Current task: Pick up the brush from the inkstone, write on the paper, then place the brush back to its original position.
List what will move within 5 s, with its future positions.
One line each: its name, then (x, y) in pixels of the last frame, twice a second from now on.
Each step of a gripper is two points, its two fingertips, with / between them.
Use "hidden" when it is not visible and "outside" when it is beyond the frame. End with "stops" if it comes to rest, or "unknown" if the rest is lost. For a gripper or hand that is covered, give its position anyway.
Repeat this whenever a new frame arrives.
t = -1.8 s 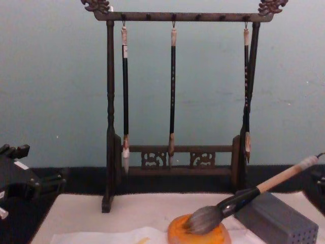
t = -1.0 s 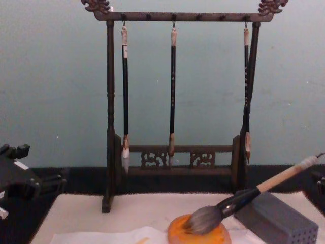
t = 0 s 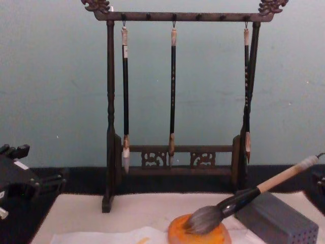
robot's right gripper: (314, 173)/outside (310, 167)/outside (302, 163)/outside (297, 154)/(318, 186) (283, 152)/(301, 184) (272, 147)/(289, 178) (271, 149)/(288, 179) (269, 148)/(287, 179) (271, 152)/(285, 176) (276, 160)/(281, 169) (278, 162)/(281, 167)

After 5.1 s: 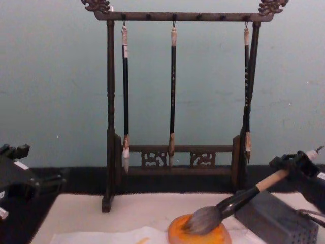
large calligraphy brush with wooden handle: (248, 194) (245, 178) (247, 163) (250, 154) (254, 155) (259, 156) (267, 167) (272, 180) (271, 192) (273, 197) (270, 207)
robot's right gripper: (278, 162)/(281, 167) (275, 146)/(278, 152) (268, 115)/(272, 119) (260, 105)/(265, 106) (254, 90)/(260, 90) (254, 95)/(260, 94) (258, 112)/(264, 109) (260, 121)/(265, 118) (257, 134)/(262, 131) (258, 136)/(263, 132) (255, 147)/(260, 143)

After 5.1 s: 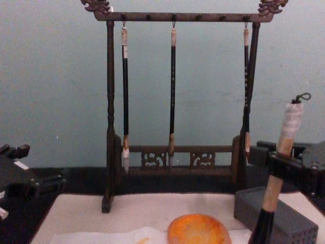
large calligraphy brush with wooden handle: (269, 209) (265, 208) (265, 202) (265, 197) (266, 185) (267, 169) (267, 154) (260, 142) (248, 147) (248, 159) (249, 170)
robot's right gripper: (253, 149)/(259, 145) (248, 150)/(253, 146) (250, 143)/(255, 140) (252, 138)/(257, 134) (251, 135)/(257, 132) (253, 126)/(259, 122) (263, 93)/(269, 91) (270, 83)/(276, 84) (269, 100)/(273, 104) (275, 119)/(279, 124) (275, 133)/(279, 138)

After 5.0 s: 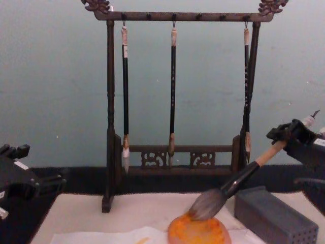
large calligraphy brush with wooden handle: (249, 170) (247, 175) (244, 179) (244, 187) (244, 194) (245, 195) stops
robot's right gripper: (275, 133)/(279, 138) (274, 142)/(277, 147) (270, 144)/(274, 149) (270, 154)/(274, 159) (270, 160)/(274, 166) (274, 159)/(277, 165) (274, 162)/(278, 168) (276, 164)/(280, 169) (276, 163)/(279, 170) (270, 155)/(282, 176) (267, 149)/(286, 182)

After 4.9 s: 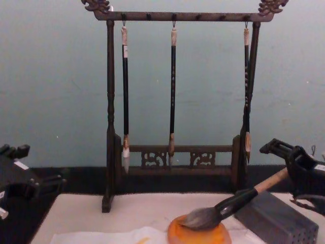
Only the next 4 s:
robot's right gripper: (268, 150)/(286, 182) (271, 148)/(291, 181) (288, 157)/(310, 191) (292, 157)/outside (284, 164)/outside (278, 179)/(322, 174) stops

